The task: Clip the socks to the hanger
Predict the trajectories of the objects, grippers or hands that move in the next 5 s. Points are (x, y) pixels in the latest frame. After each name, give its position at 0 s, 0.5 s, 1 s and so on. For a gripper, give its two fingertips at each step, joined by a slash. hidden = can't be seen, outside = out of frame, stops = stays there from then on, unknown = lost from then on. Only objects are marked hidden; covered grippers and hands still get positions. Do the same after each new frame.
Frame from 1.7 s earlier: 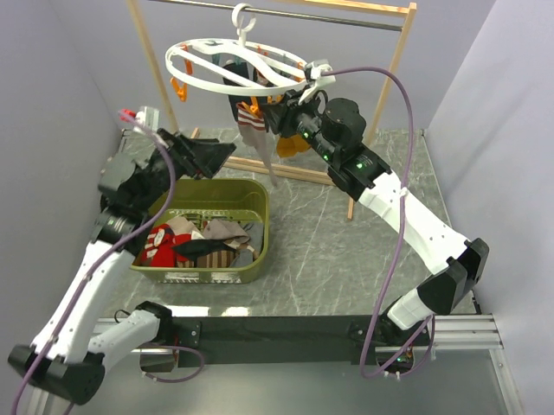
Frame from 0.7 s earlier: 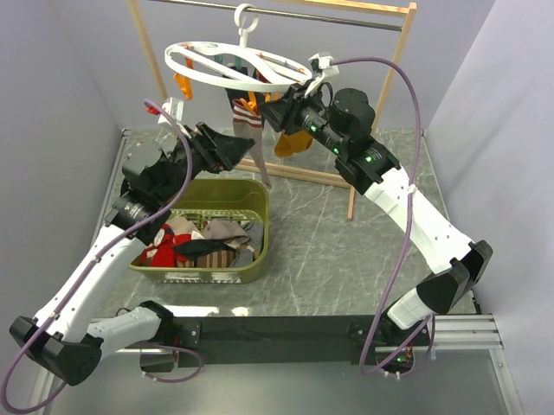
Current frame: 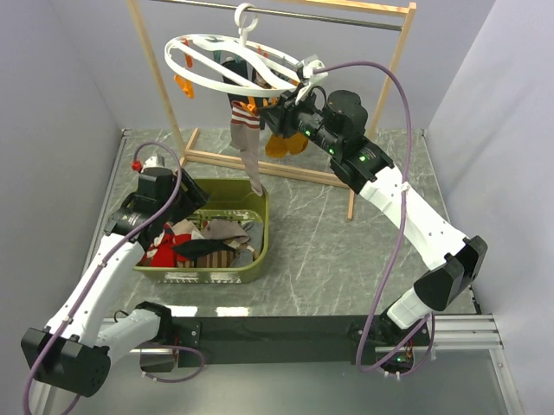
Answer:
beige sock with red stripes: (225, 233) (225, 233) (225, 233) (225, 233) (225, 231) (222, 222) (215, 208) (216, 194) (239, 184) (260, 172) (266, 163)
robot's left gripper: (188, 209)/(207, 196) (184, 227)/(201, 212) (187, 215)/(203, 202) (198, 227)/(213, 217) (201, 228)/(212, 221) (206, 218)/(206, 218) (190, 192)/(190, 192) (203, 175)/(203, 175) (239, 189)/(239, 189) (258, 147)/(258, 147) (263, 132)/(263, 132)

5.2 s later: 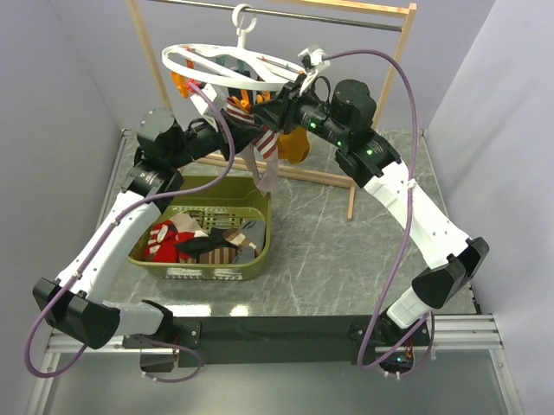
beige sock with red stripes: (267, 160) (268, 156) (274, 162) (274, 157) (276, 160) (274, 161) (269, 163) (273, 159) (273, 161) (278, 159) (279, 164)

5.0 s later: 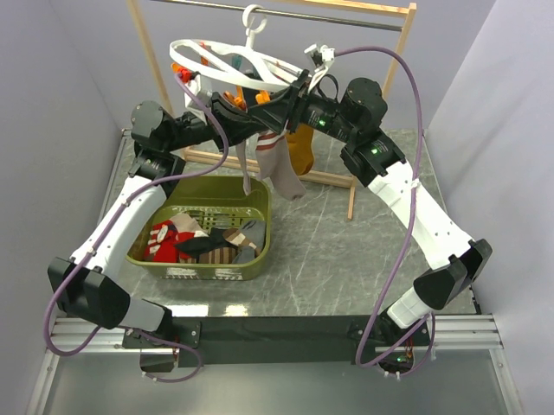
beige sock with red stripes: (279, 164) (275, 167) (274, 161) (275, 161) (273, 160) (272, 159) (273, 160) (269, 160) (273, 152) (267, 153) (266, 152)
white round clip hanger: (241, 65) (238, 63) (235, 63) (235, 65) (234, 66) (233, 66) (232, 64) stops
robot's left gripper: (268, 123)/(268, 123) (266, 125)/(266, 125) (266, 124)/(266, 124) (265, 125)/(265, 125) (262, 120)/(262, 120) (263, 121)/(263, 121) (263, 120)/(263, 120) (257, 120)/(257, 120) (230, 119)/(247, 128) (189, 165)/(212, 162) (179, 200)/(202, 189)
robot's right gripper: (248, 110)/(255, 102) (246, 114)/(261, 103) (249, 104)/(262, 98) (256, 99)/(260, 98) (256, 100)/(259, 99) (258, 101)/(261, 99) (252, 106)/(265, 98) (261, 114)/(279, 106) (299, 124)/(324, 118) (315, 162)/(340, 161) (322, 196)/(346, 197)

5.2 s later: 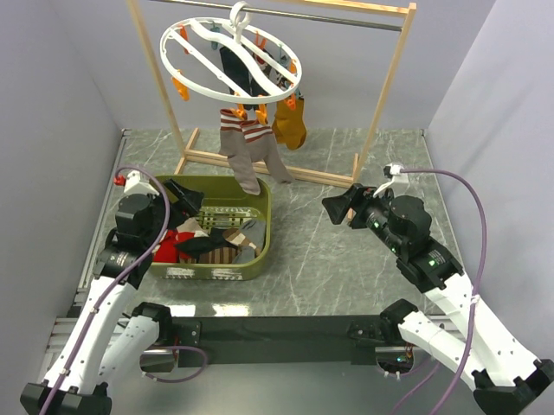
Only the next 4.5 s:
beige sock with red stripes: (266, 151) (263, 156) (264, 155) (263, 155) (264, 155) (264, 155) (264, 141) (275, 147) (284, 149) (287, 146)
beige sock with red stripes: (237, 151) (235, 151) (236, 151) (236, 151) (236, 151) (236, 151) (240, 140) (250, 142) (257, 143) (261, 144)
robot's left gripper: (180, 206)/(201, 193) (178, 204)/(199, 191) (171, 201)/(194, 187) (167, 198)/(189, 182) (179, 203)/(199, 189) (171, 202)/(192, 186) (170, 202)/(192, 187) (174, 200)/(195, 185) (174, 195)/(197, 183) (176, 195)/(198, 185)
robot's right gripper: (325, 198)/(348, 199) (325, 198)/(350, 199) (327, 197)/(352, 199) (323, 196)/(347, 196) (260, 188)/(276, 174) (230, 185)/(249, 171) (240, 149)/(264, 142) (259, 171)/(282, 164) (313, 178)/(340, 176) (349, 208)/(374, 210)

